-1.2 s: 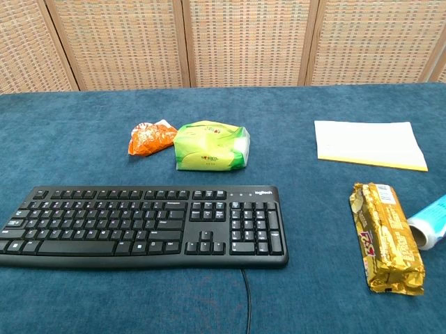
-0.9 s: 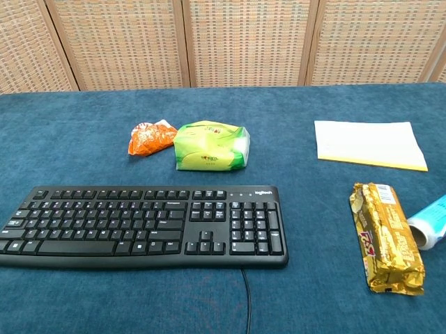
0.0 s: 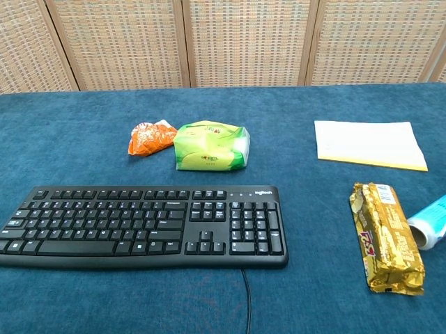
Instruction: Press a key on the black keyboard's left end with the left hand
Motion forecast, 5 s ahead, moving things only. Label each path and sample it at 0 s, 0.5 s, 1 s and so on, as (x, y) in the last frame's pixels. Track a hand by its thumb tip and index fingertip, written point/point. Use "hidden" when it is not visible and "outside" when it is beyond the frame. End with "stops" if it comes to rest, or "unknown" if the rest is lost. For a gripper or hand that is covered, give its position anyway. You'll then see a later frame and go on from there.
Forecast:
left hand: outside outside outside outside (0, 188)/(30, 163) (2, 196)/(45, 175) (3, 198)/(47, 182) (5, 202)/(47, 188) (10, 204)/(49, 190) (21, 205)/(59, 191) (23, 207)/(60, 193)

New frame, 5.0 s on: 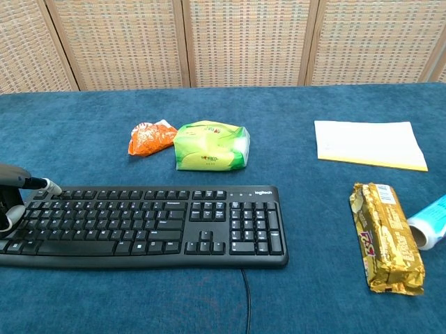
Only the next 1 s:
left hand: (23, 207)/(60, 193) (27, 180)/(66, 156) (6, 193)/(47, 135)

